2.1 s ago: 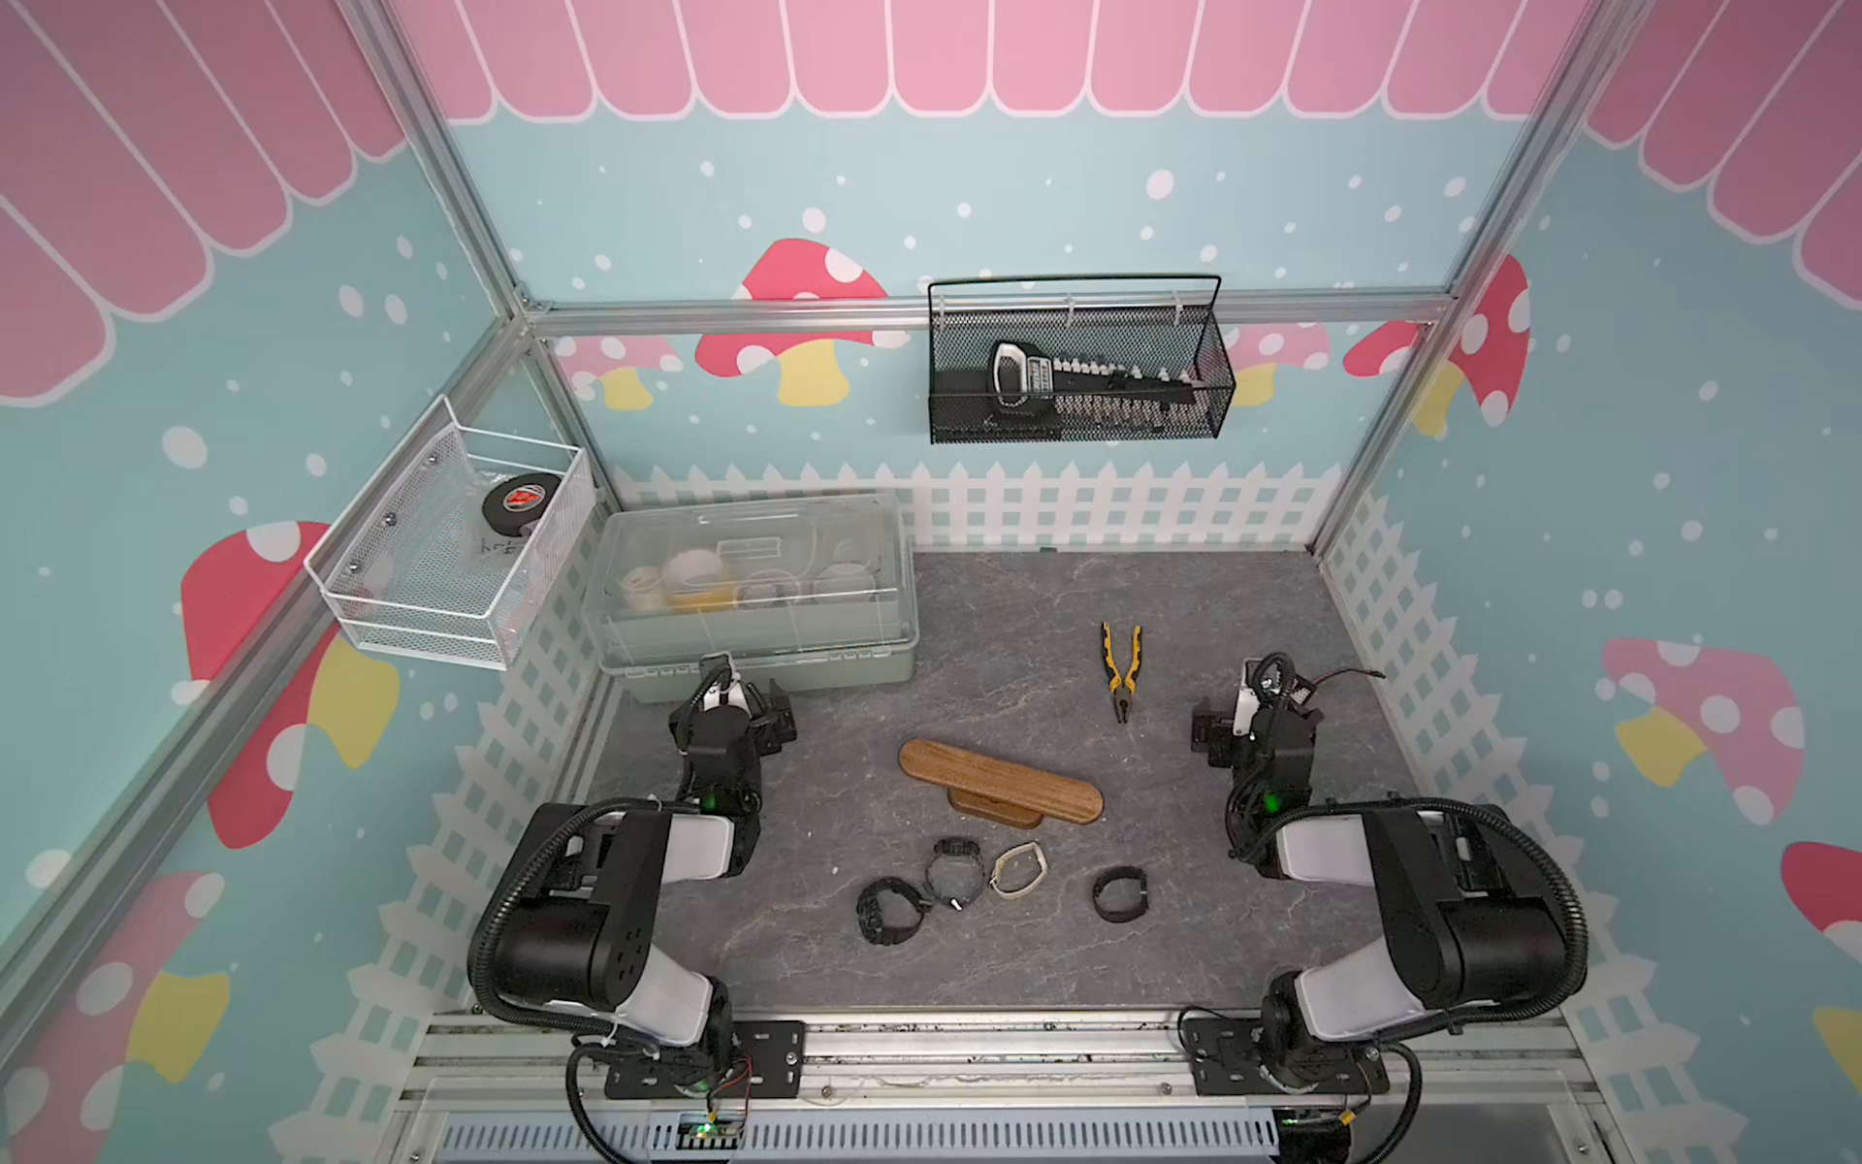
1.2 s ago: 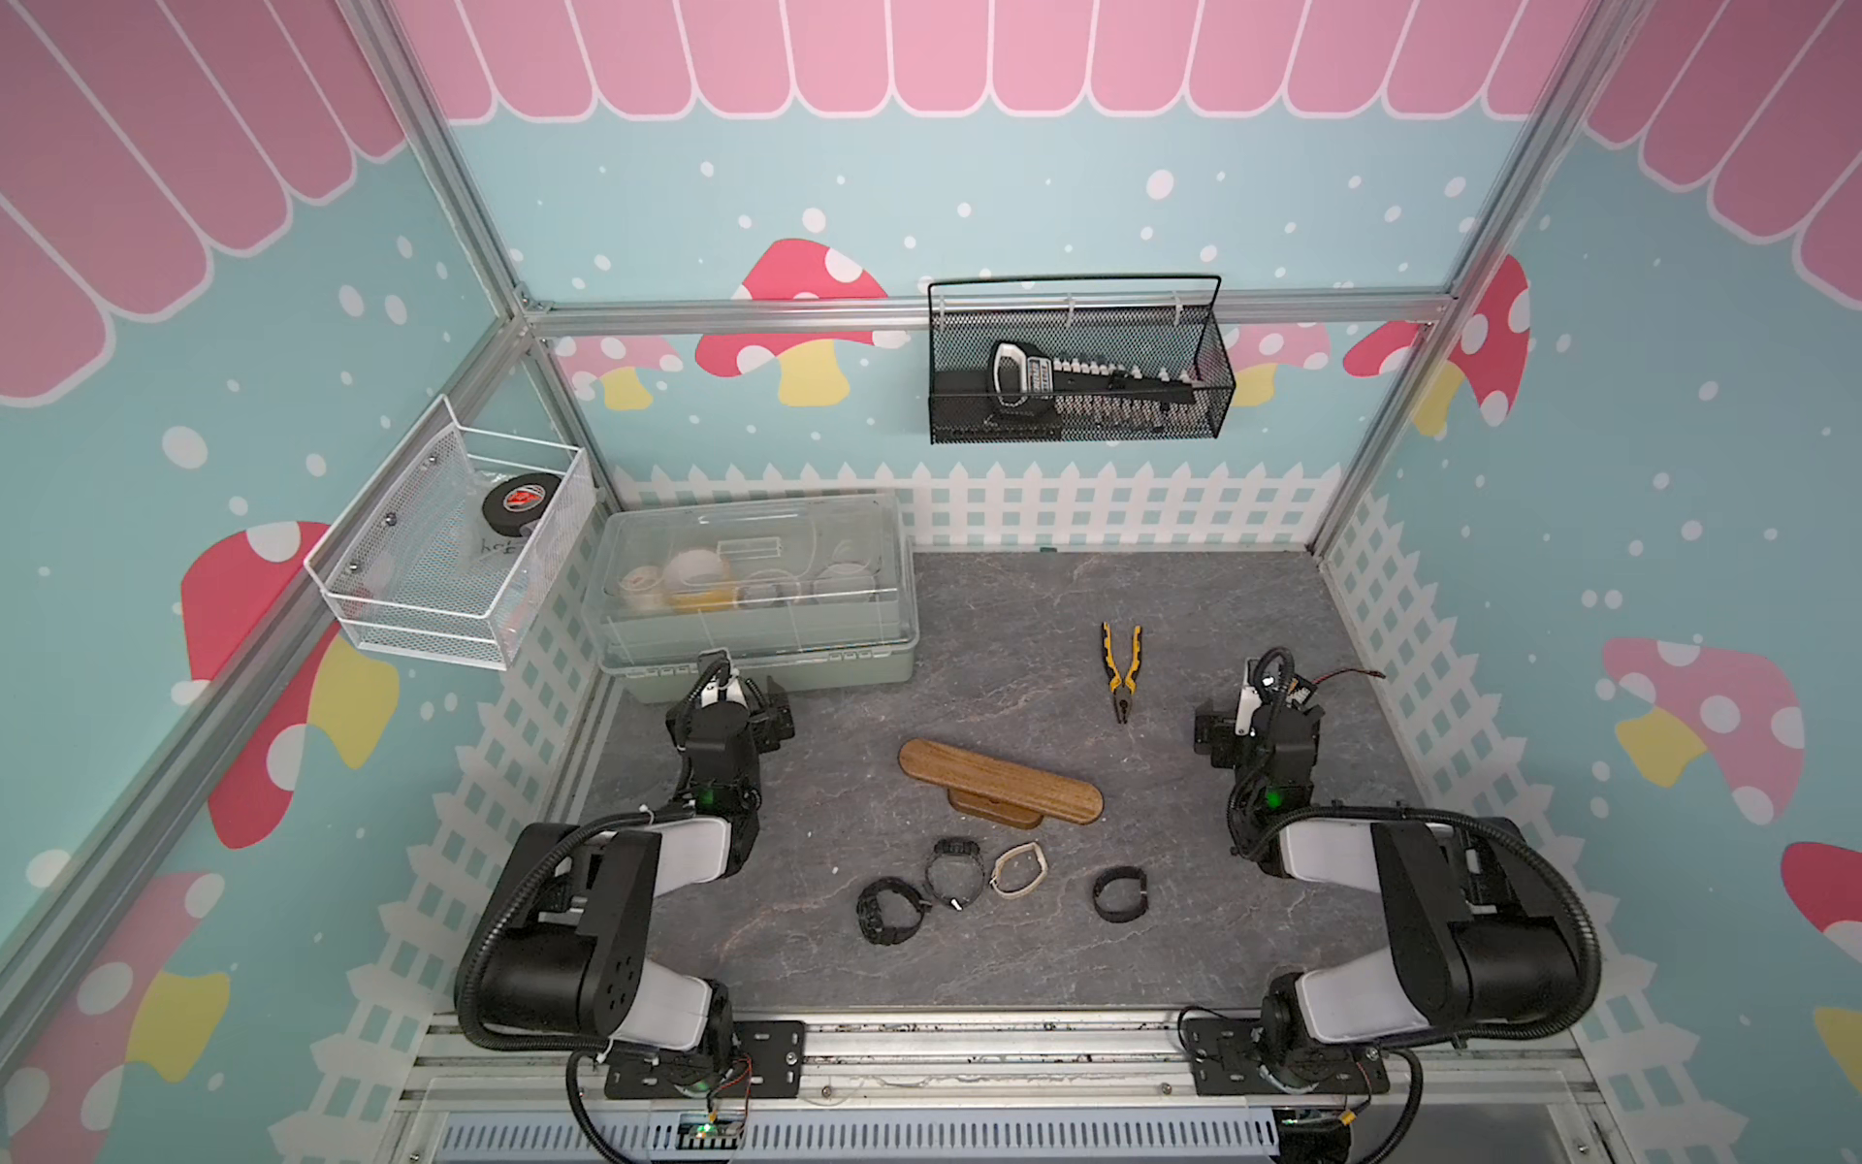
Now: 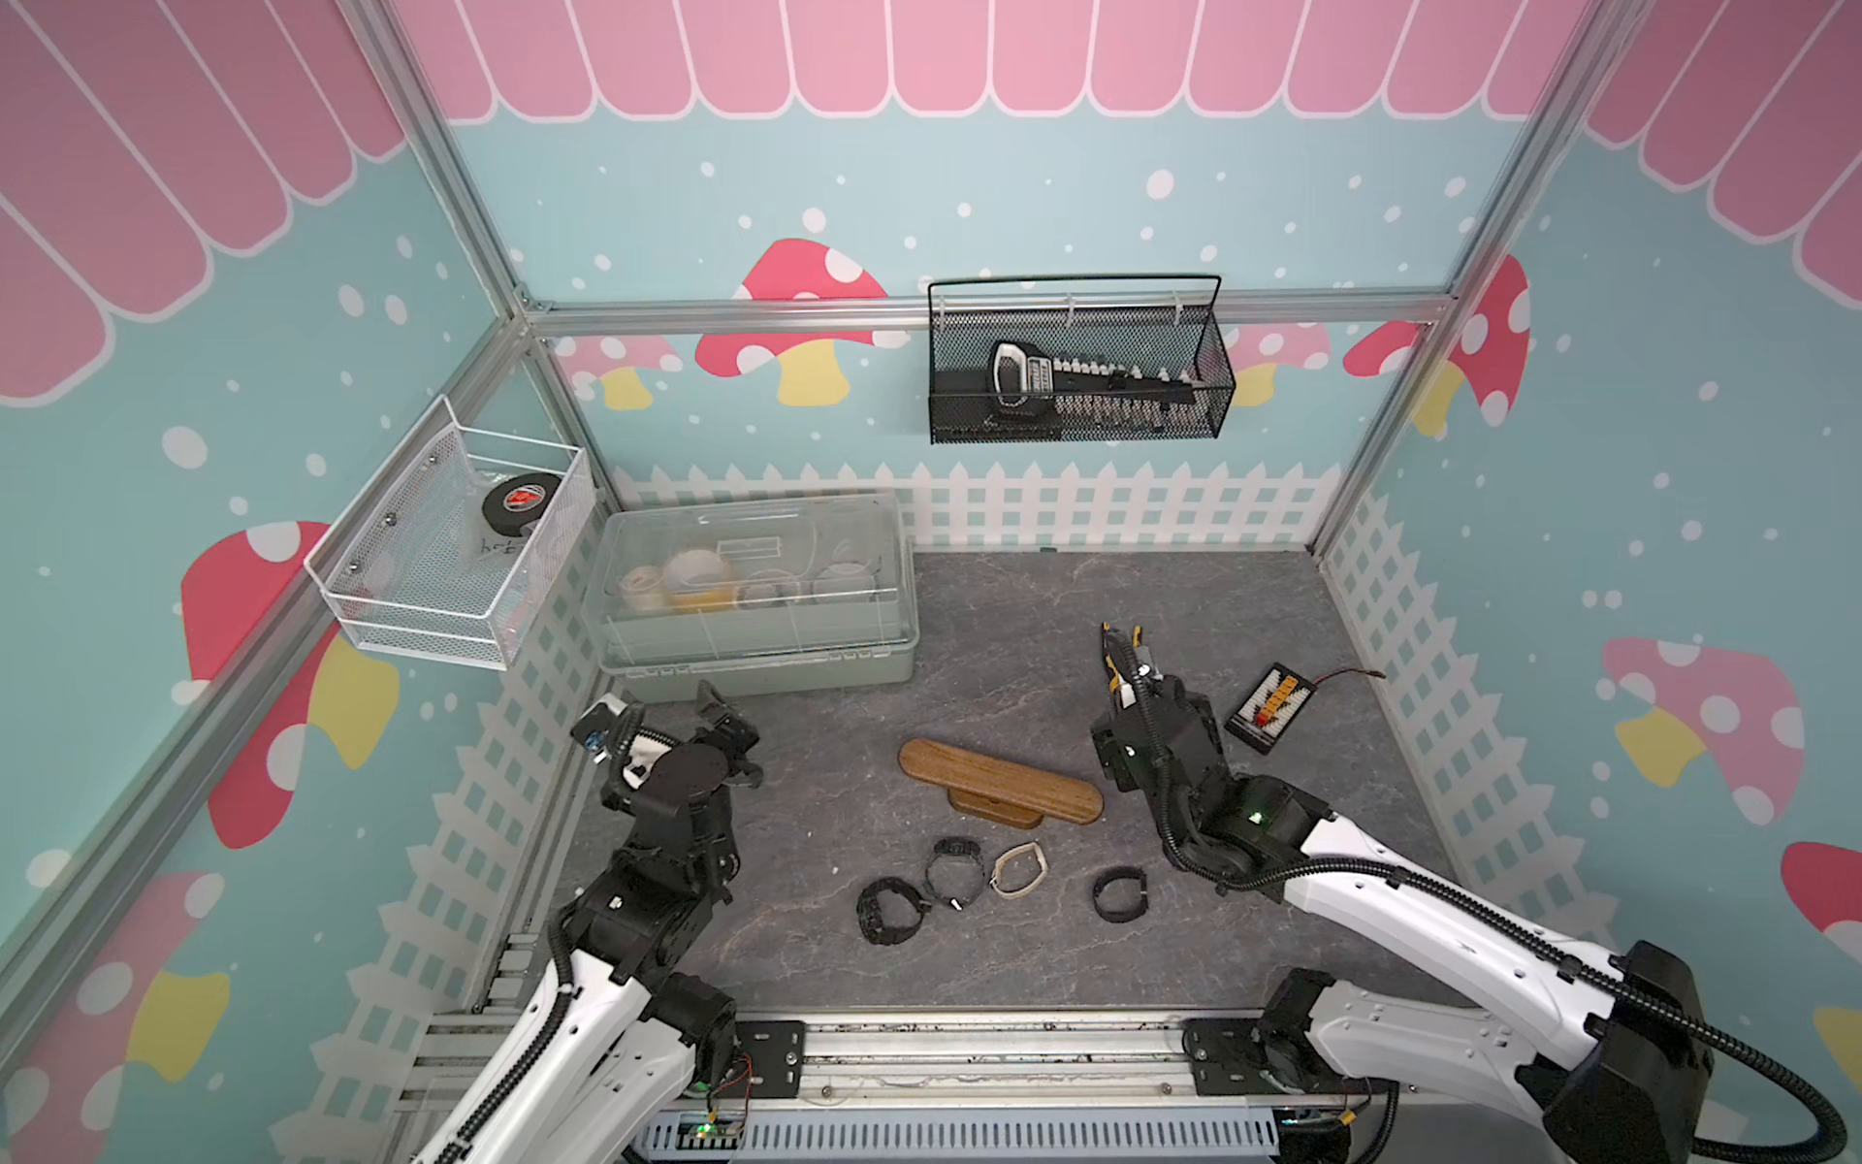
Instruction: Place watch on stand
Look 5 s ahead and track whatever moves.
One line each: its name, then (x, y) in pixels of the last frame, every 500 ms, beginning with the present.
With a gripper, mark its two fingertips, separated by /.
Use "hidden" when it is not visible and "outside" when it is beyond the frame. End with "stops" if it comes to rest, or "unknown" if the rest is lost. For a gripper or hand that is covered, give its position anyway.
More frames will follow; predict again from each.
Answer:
chunky black watch: (890, 911) (890, 911) (890, 911) (890, 911) (890, 911) (890, 911) (889, 910) (882, 905) (874, 884) (902, 788) (963, 727)
robot's left gripper: (639, 743)/(706, 686) (615, 764)/(682, 700) (637, 771)/(701, 711) (638, 795)/(694, 733) (647, 800)/(701, 738) (647, 801)/(699, 739) (648, 802)/(700, 741) (648, 802)/(700, 741) (658, 797)/(710, 738) (694, 758)/(756, 705) (811, 702)/(861, 681)
robot's right gripper: (1108, 714)/(1172, 696) (1012, 776)/(1045, 755) (908, 856)/(927, 836) (875, 893)/(897, 870) (872, 910)/(895, 886) (862, 918)/(885, 896) (860, 915)/(877, 898) (864, 915)/(872, 908) (854, 892)/(860, 887) (896, 787)/(902, 784) (958, 724)/(964, 722)

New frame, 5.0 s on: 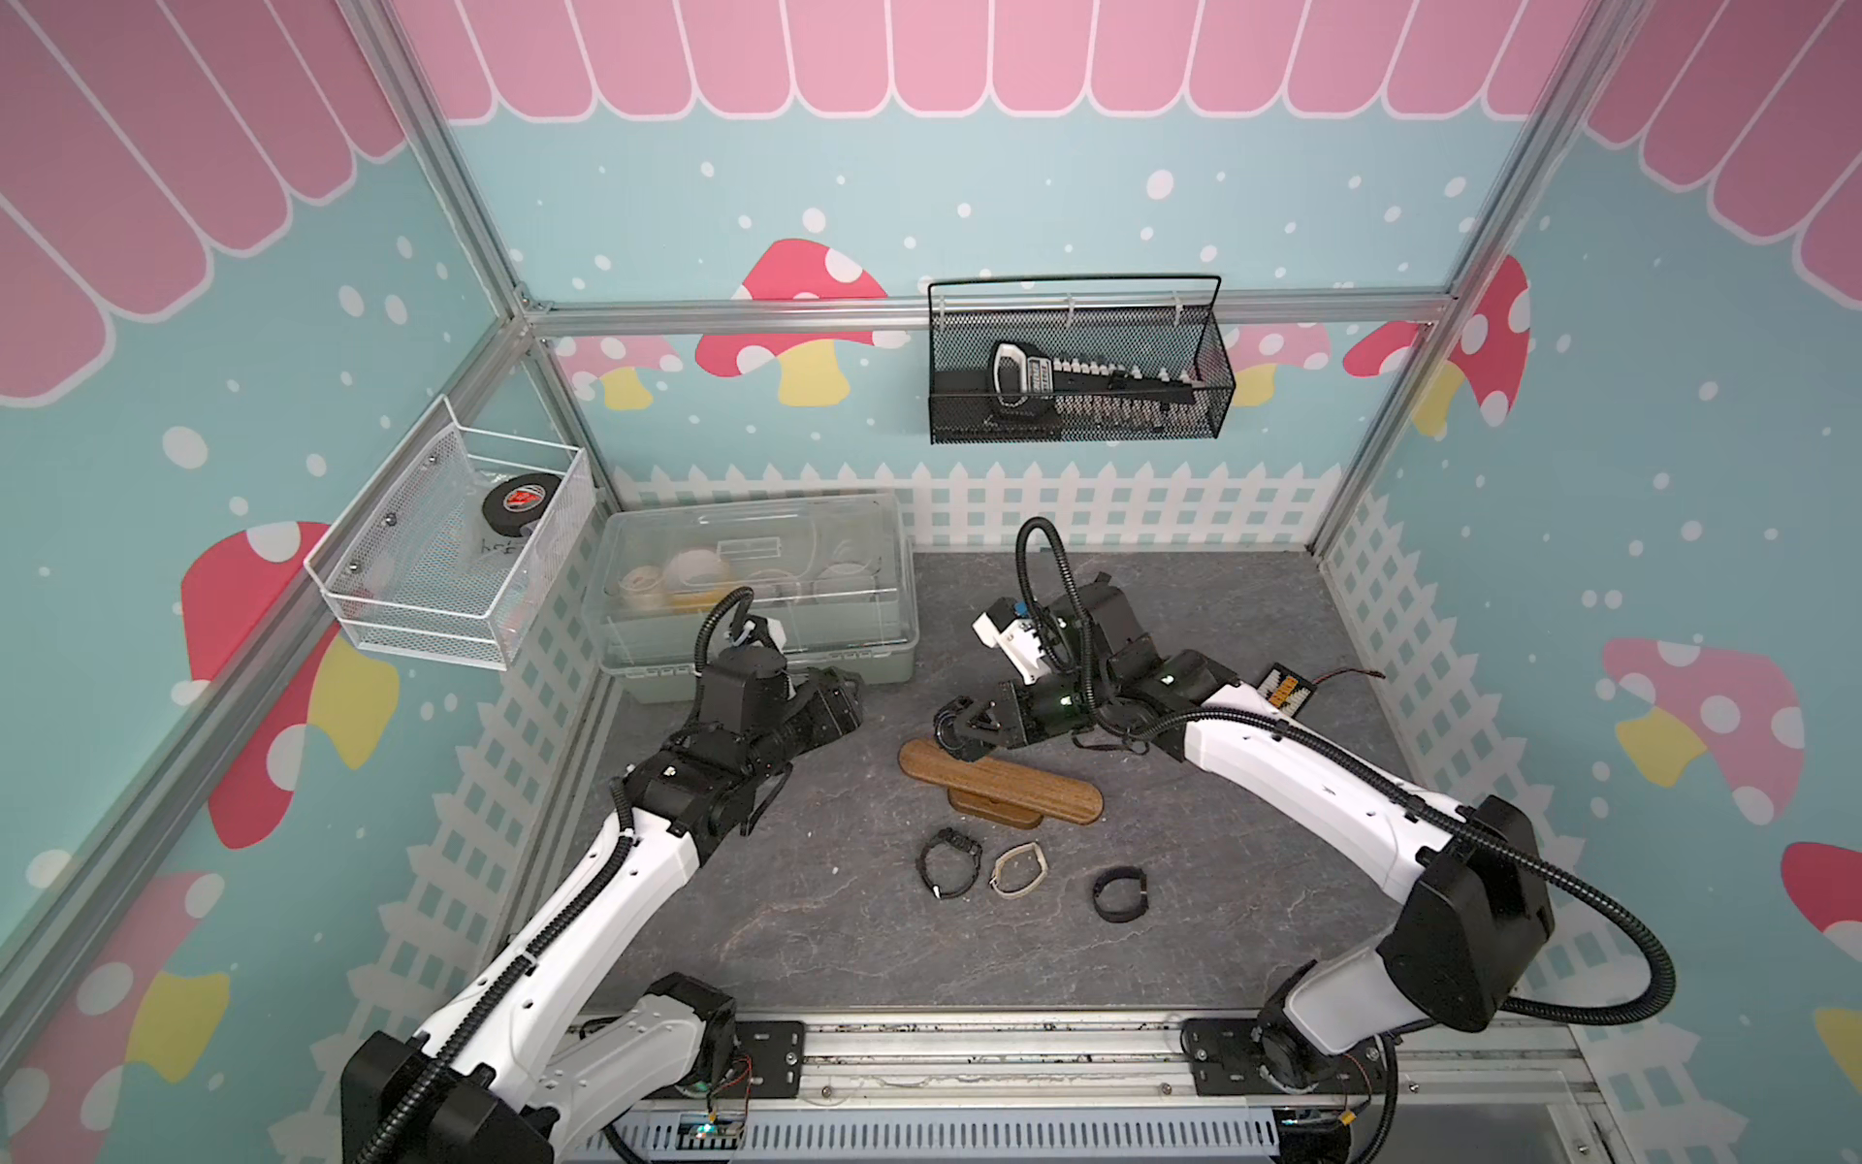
chunky black watch: (963, 727) (1012, 692) (1027, 679) (1027, 671) (1025, 665) (1027, 661) (1027, 661) (960, 664) (920, 704) (902, 738) (910, 751)
robot's left gripper: (811, 702)/(861, 681) (885, 686)/(925, 673) (980, 685)/(997, 679) (1009, 680)/(1020, 674) (1019, 670)/(1028, 666) (1024, 661)/(1027, 659) (1019, 662)/(1023, 660) (949, 666)/(953, 663) (906, 699)/(910, 696) (897, 733)/(902, 730) (902, 749)/(907, 746)
robot's right gripper: (959, 724)/(964, 722) (1018, 685)/(1023, 685) (1027, 671)/(1030, 671) (1034, 661)/(1037, 662) (1034, 655)/(1035, 657) (1037, 650)/(1038, 651) (1039, 681)/(1054, 685) (1055, 723)/(1087, 728) (1080, 784)/(1122, 790) (1089, 799)/(1132, 803) (1089, 804)/(1127, 809)

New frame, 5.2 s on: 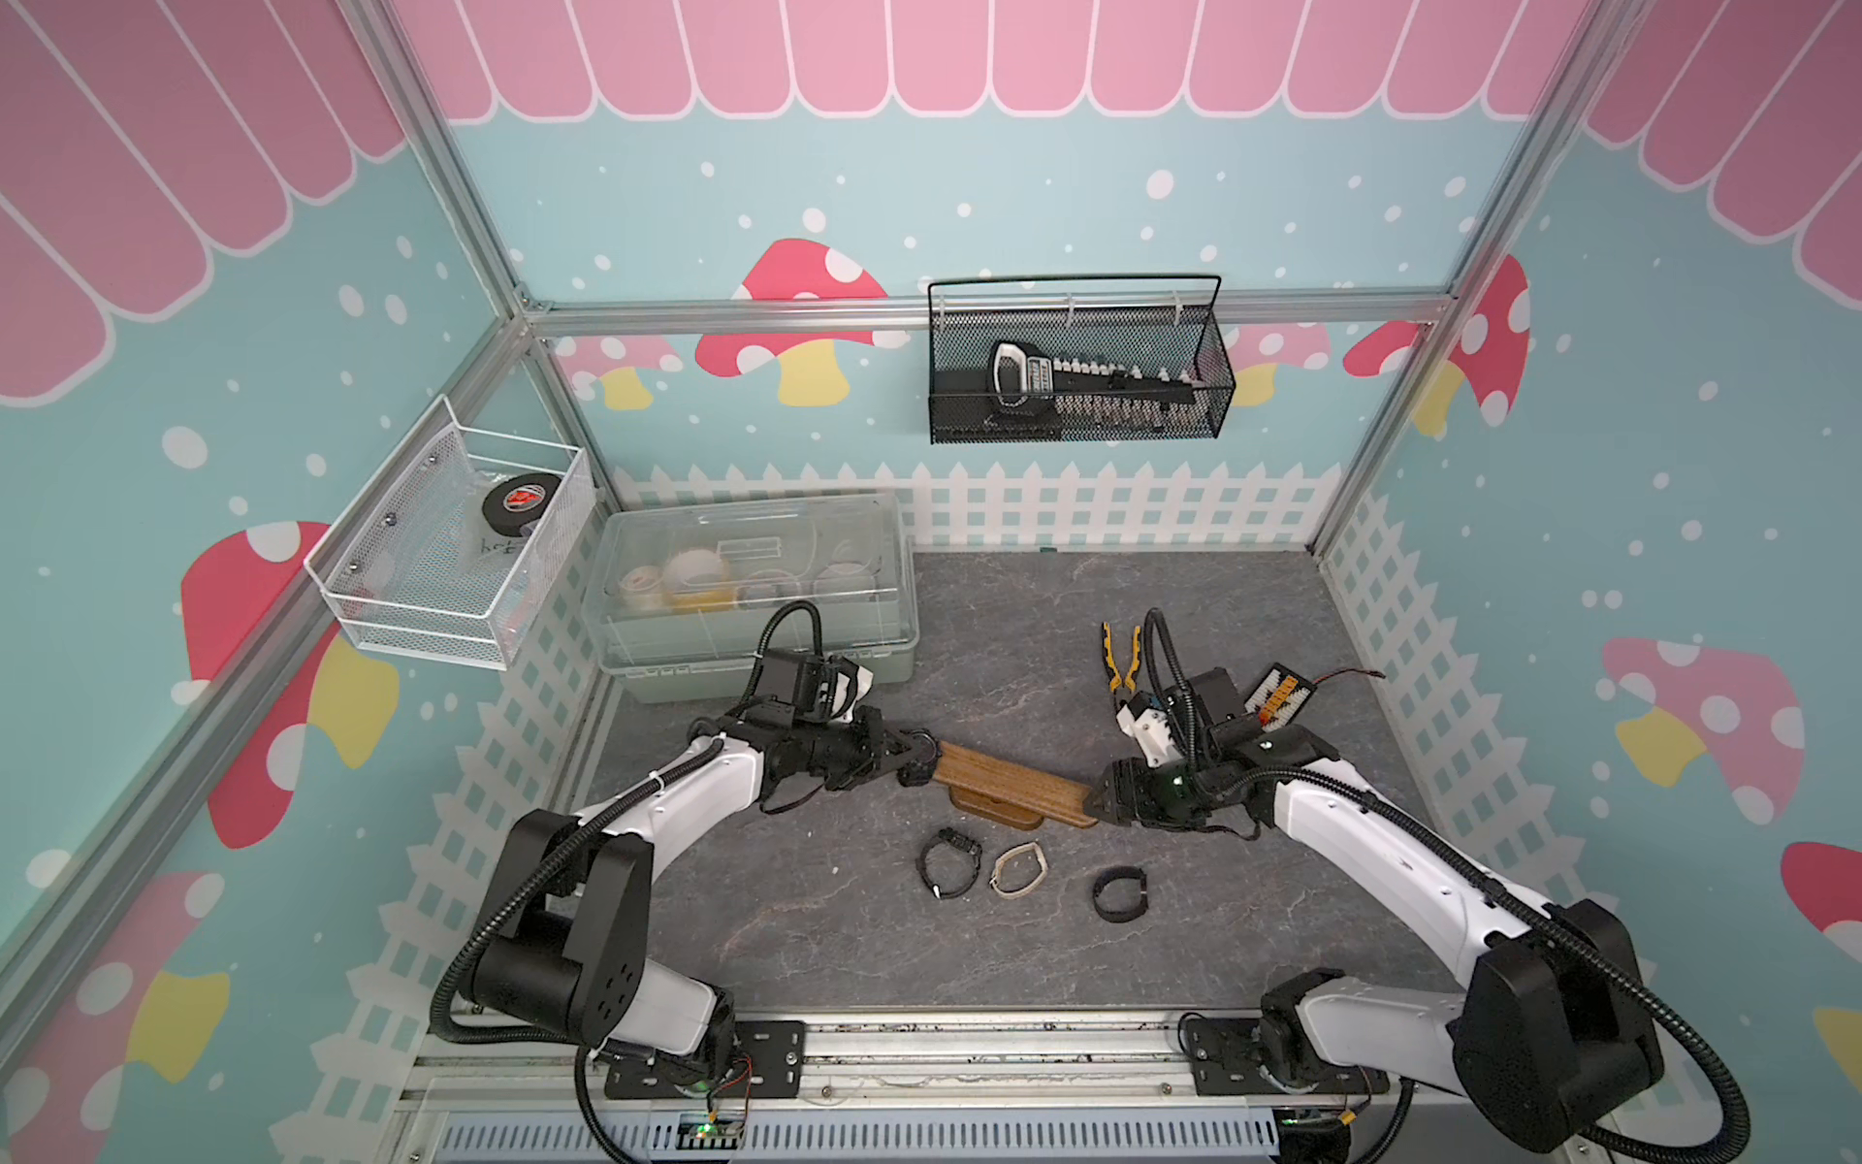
chunky black watch: (913, 757) (928, 761) (943, 768) (957, 778) (970, 786) stops
robot's left gripper: (913, 756)/(918, 752) (929, 759)/(934, 756) (940, 770)/(945, 767) (954, 784)/(959, 781) (966, 783)/(971, 781) (972, 776)/(978, 773) (970, 775)/(980, 770) (963, 776)/(980, 768) (954, 766)/(973, 759) (947, 764)/(964, 758) (959, 790)/(979, 787)

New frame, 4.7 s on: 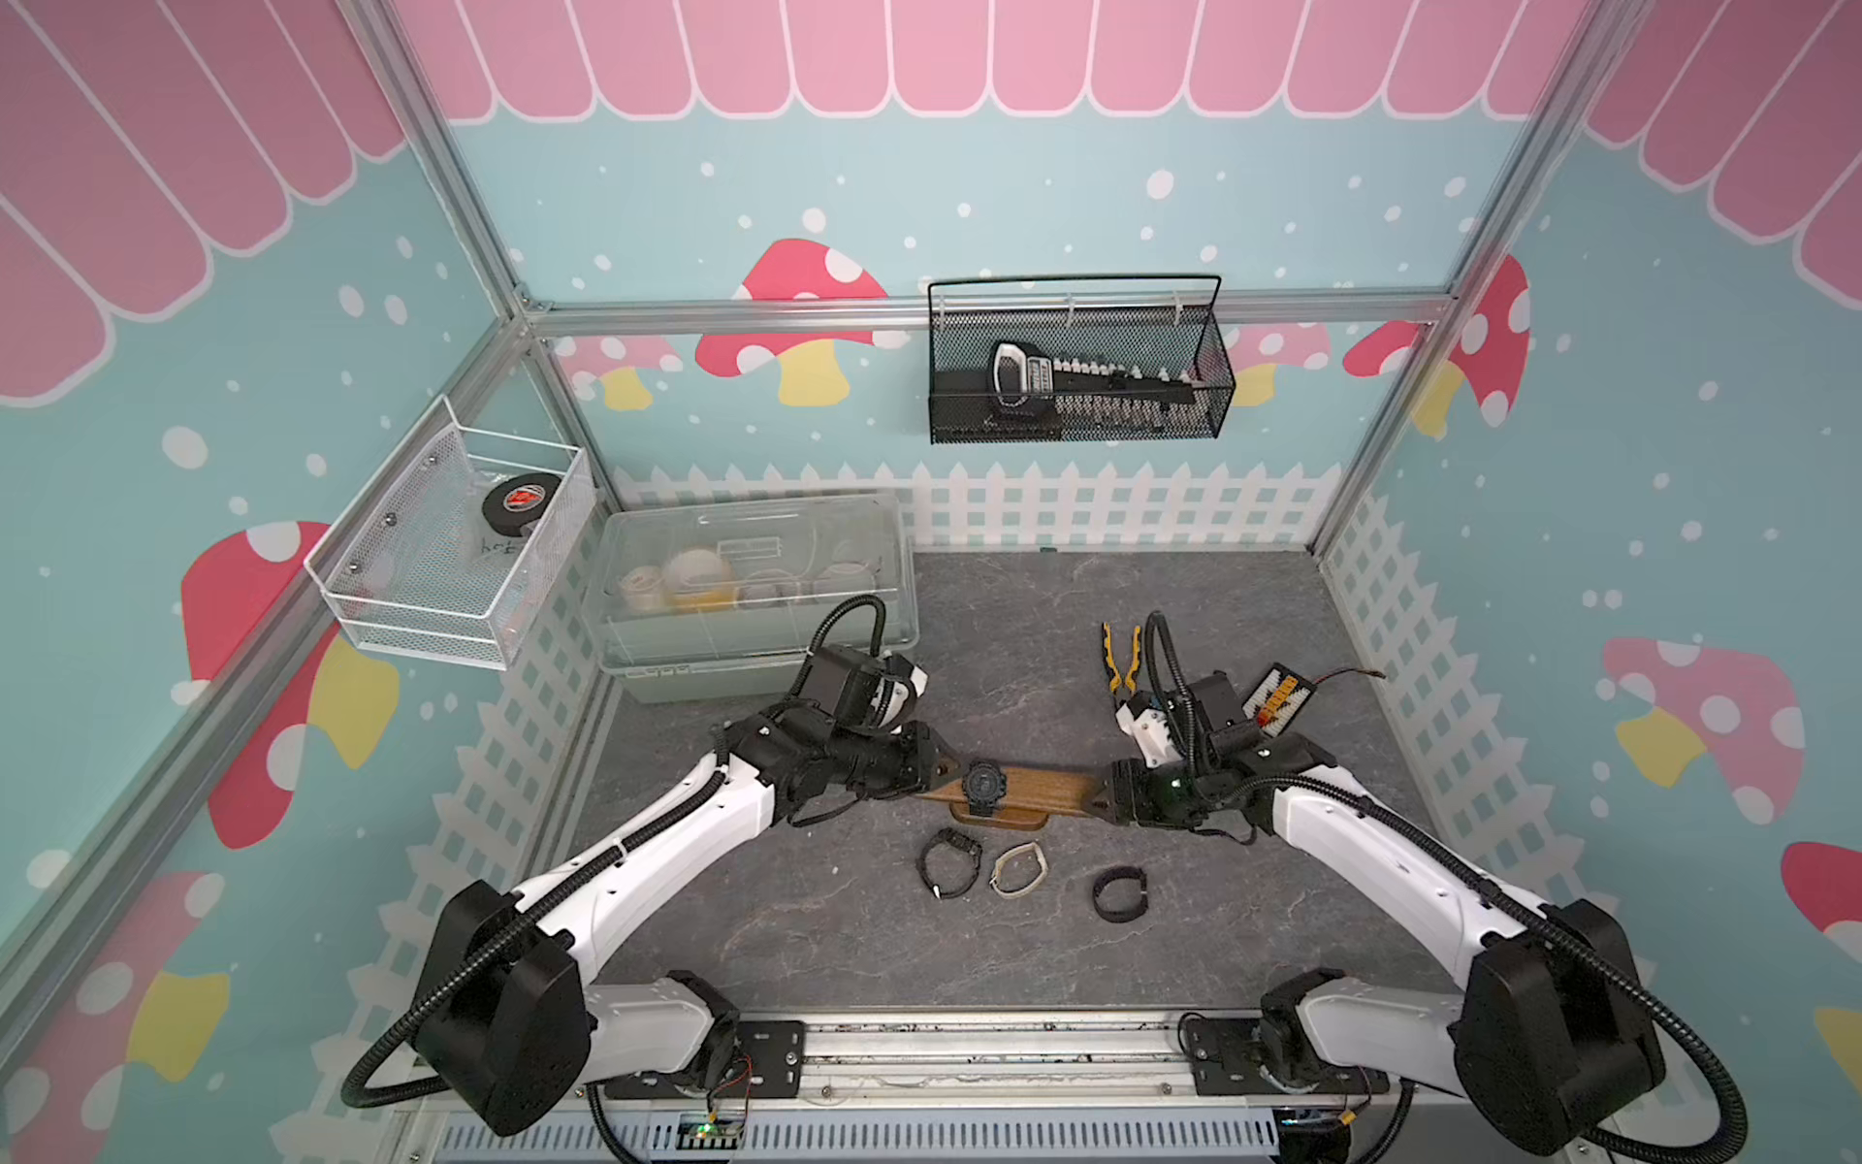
black round-faced watch: (1120, 893) (1120, 893) (1120, 893) (1120, 893) (1120, 893) (1123, 888) (1114, 807) (1109, 766) stops
robot's left gripper: (948, 774)/(967, 769) (988, 814)/(1008, 814) (1053, 841)/(1074, 845) (1052, 831)/(1071, 835) (1008, 792)/(1027, 794) (996, 787)/(1014, 788) (1012, 772)/(1034, 773) (1067, 761)/(1094, 763) (1076, 776)/(1106, 779) (1089, 784)/(1091, 785) (1087, 779)/(1089, 779)
robot's right gripper: (1085, 805)/(1120, 808) (1107, 832)/(1144, 836) (1122, 847)/(1160, 850) (1128, 879)/(1158, 883) (1129, 890)/(1148, 892) (1138, 886)/(1142, 887) (1130, 796)/(1133, 796) (1128, 756)/(1131, 756) (1124, 760)/(1128, 760) (1122, 761)/(1126, 761) (1104, 751)/(1143, 744)

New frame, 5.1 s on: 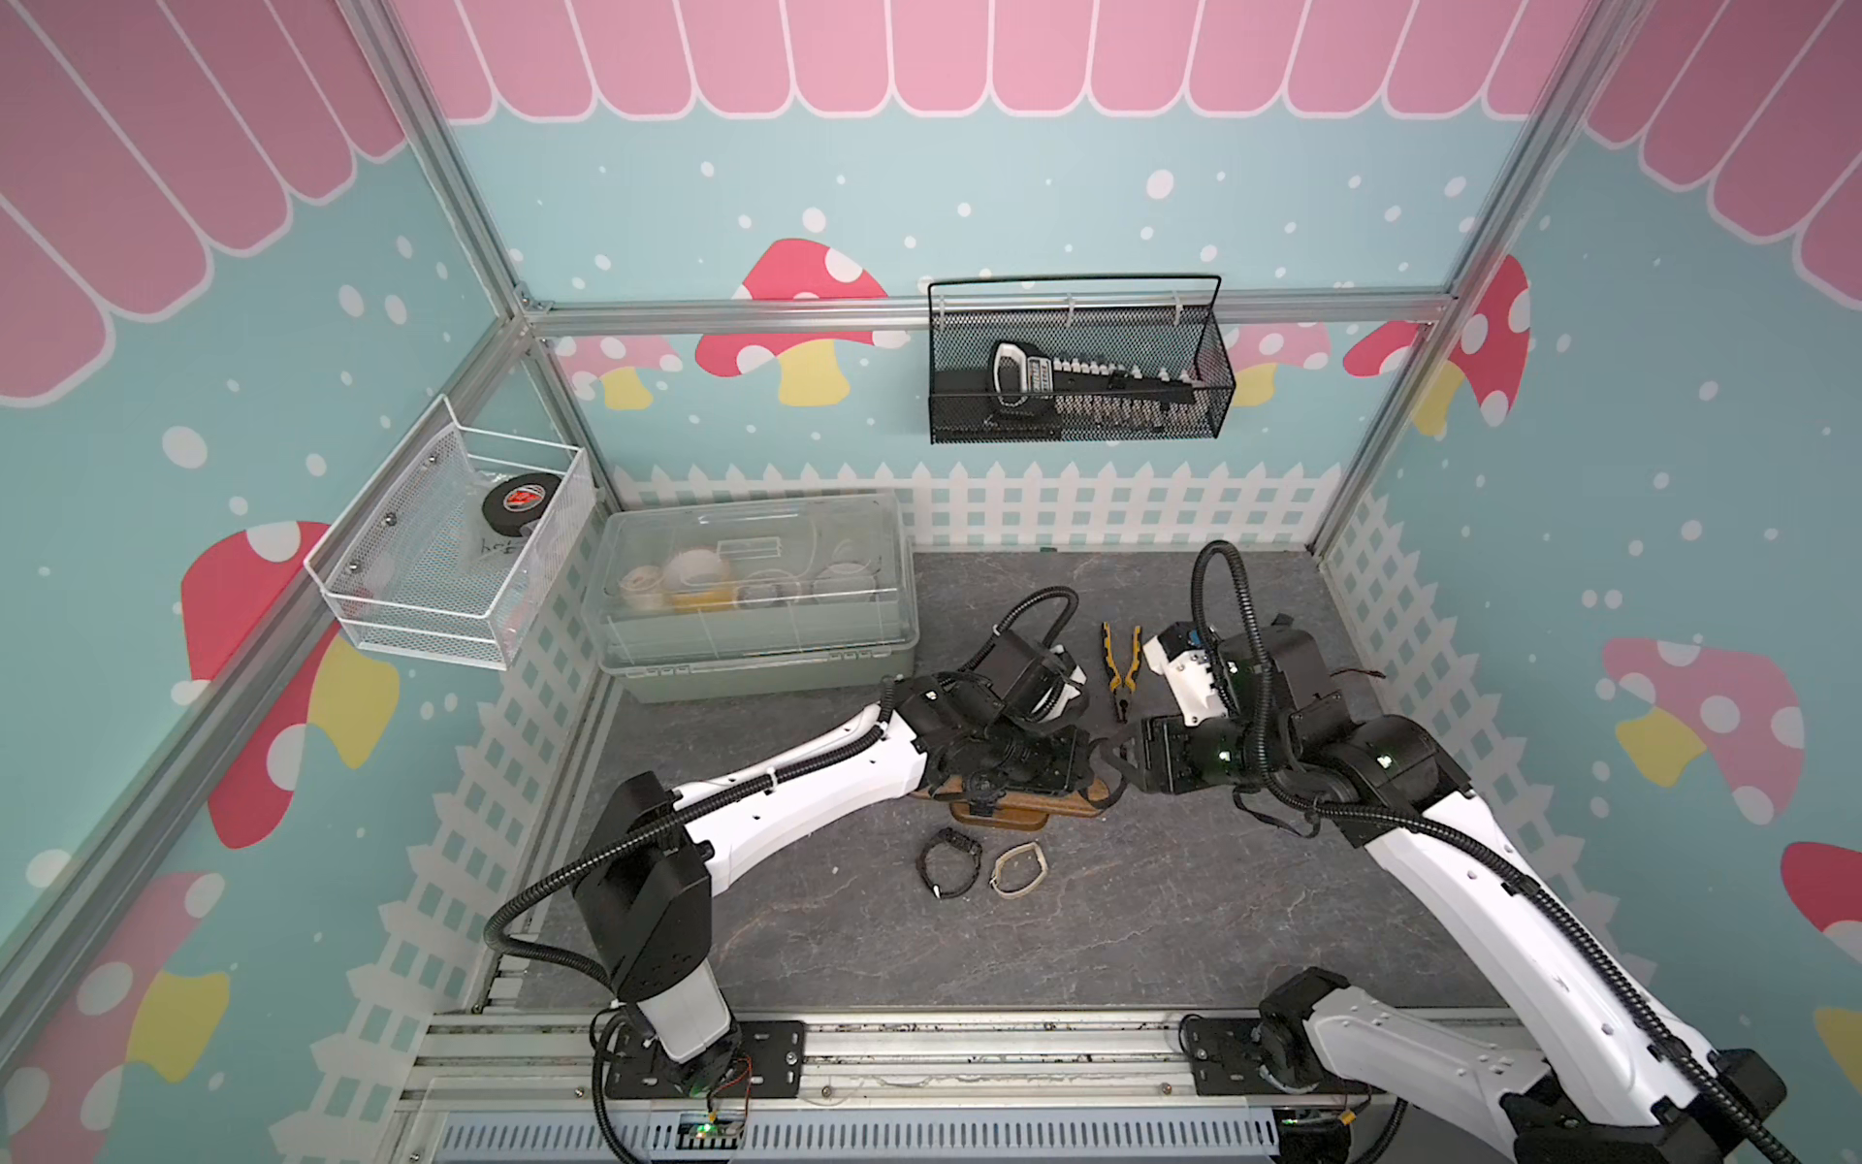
black round-faced watch: (1097, 771) (1094, 739) (1089, 717) (1085, 704) stops
robot's left gripper: (1087, 779)/(1089, 779) (1085, 749)/(1087, 749) (1083, 728)/(1084, 727) (1075, 719)/(1076, 719) (1077, 719)/(1078, 719) (1078, 718)/(1079, 718) (1078, 717)/(1079, 717) (1080, 705)/(1081, 705) stops
robot's right gripper: (1104, 749)/(1143, 743) (1090, 745)/(1119, 737) (1106, 719)/(1124, 709) (1114, 695)/(1124, 688) (1110, 687)/(1114, 683) stops

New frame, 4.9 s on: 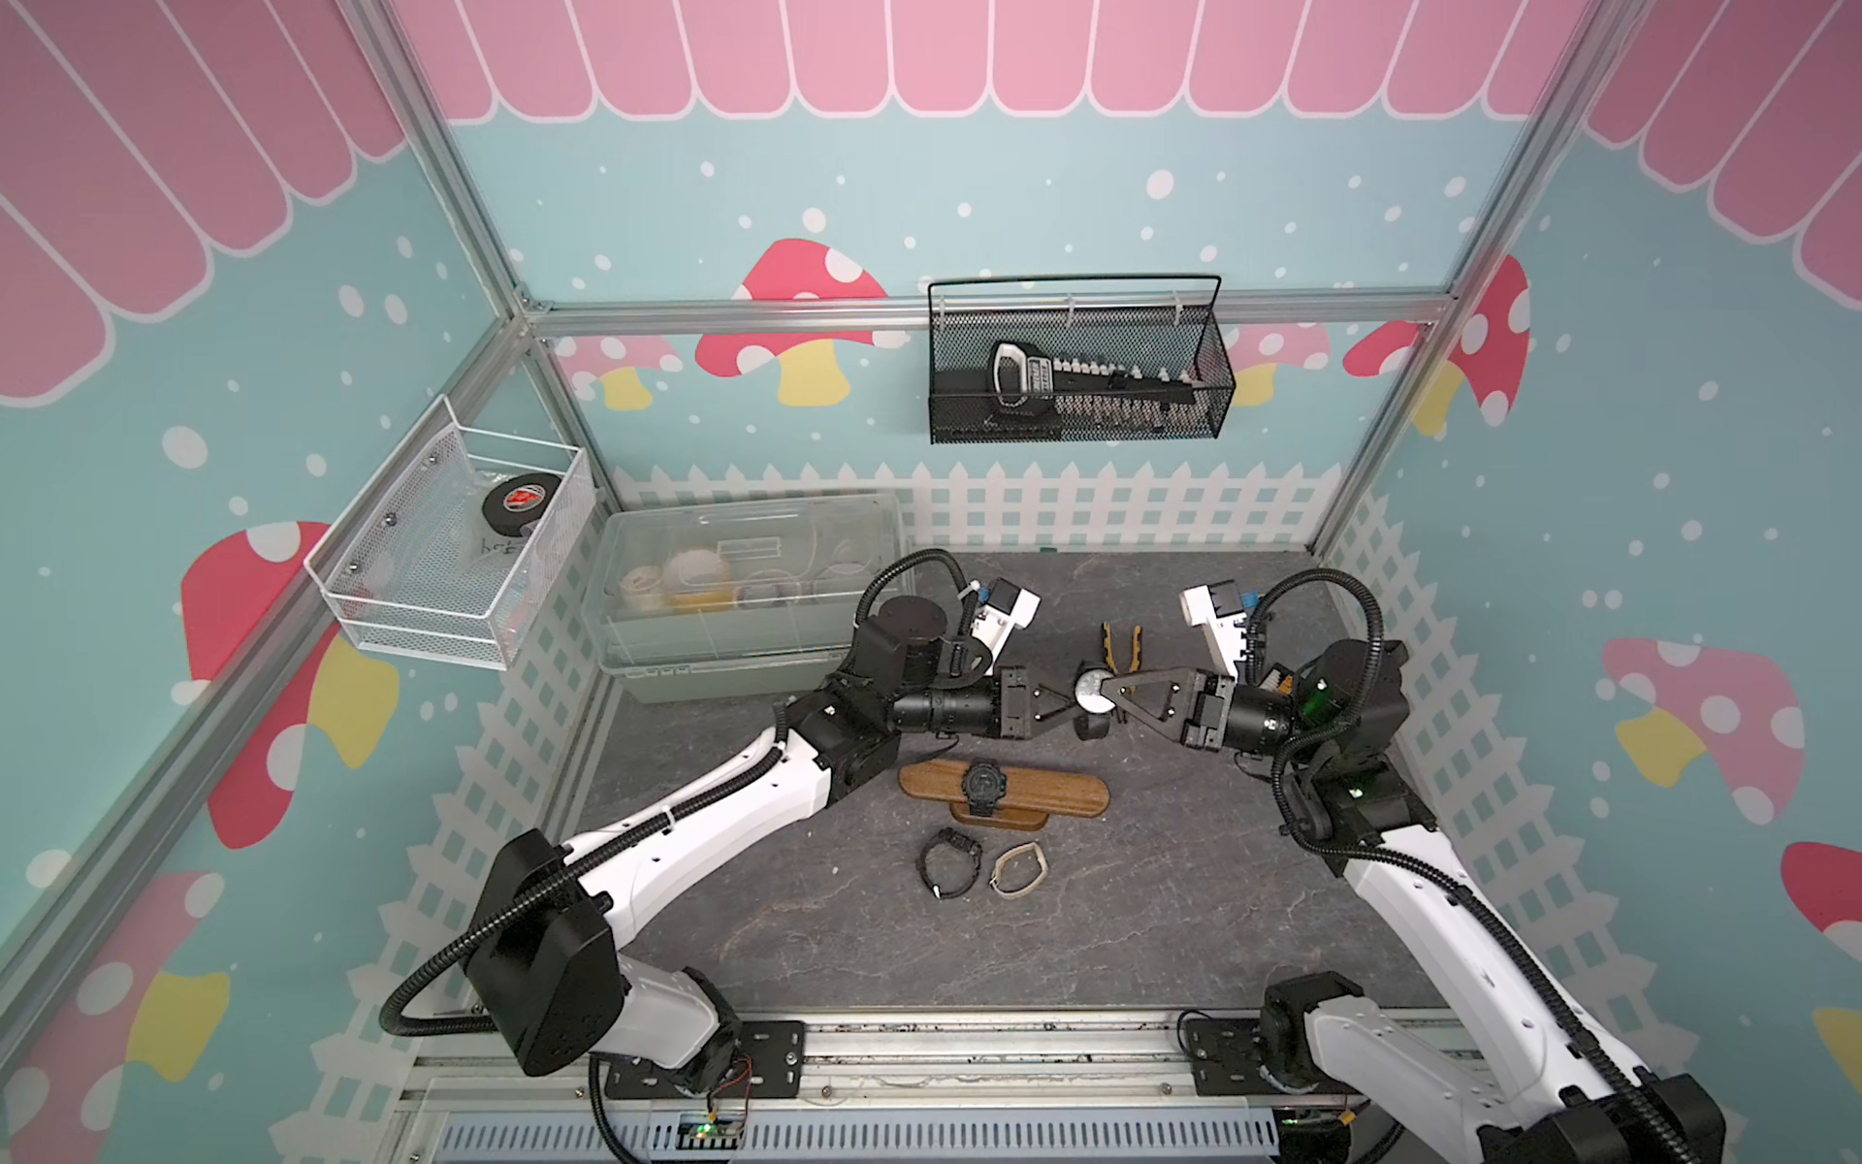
black round-faced watch: (1094, 698) (1096, 710) (1097, 716) (1099, 709) (1102, 702) (1106, 698) (1045, 689) (985, 679) (926, 707) (895, 734) (893, 748)
robot's left gripper: (1081, 704)/(1090, 704) (1076, 706)/(1090, 706) (1048, 687)/(1062, 686) (1092, 719)/(1103, 720) (1097, 713)/(1104, 714) (1099, 711)/(1100, 711) (1091, 698)/(1092, 698) (990, 690)/(991, 690) (915, 722)/(917, 721) (901, 745)/(902, 743) (900, 759)/(901, 757)
robot's right gripper: (1103, 684)/(1103, 684) (1103, 691)/(1103, 691) (1103, 702)/(1103, 702) (1106, 690)/(1106, 690) (1107, 684)/(1106, 684) (1109, 682)/(1109, 682) (1106, 690)/(1106, 690) (1105, 706)/(1108, 705) (1103, 745)/(1113, 749) (1104, 764)/(1117, 769) (1104, 774)/(1118, 779)

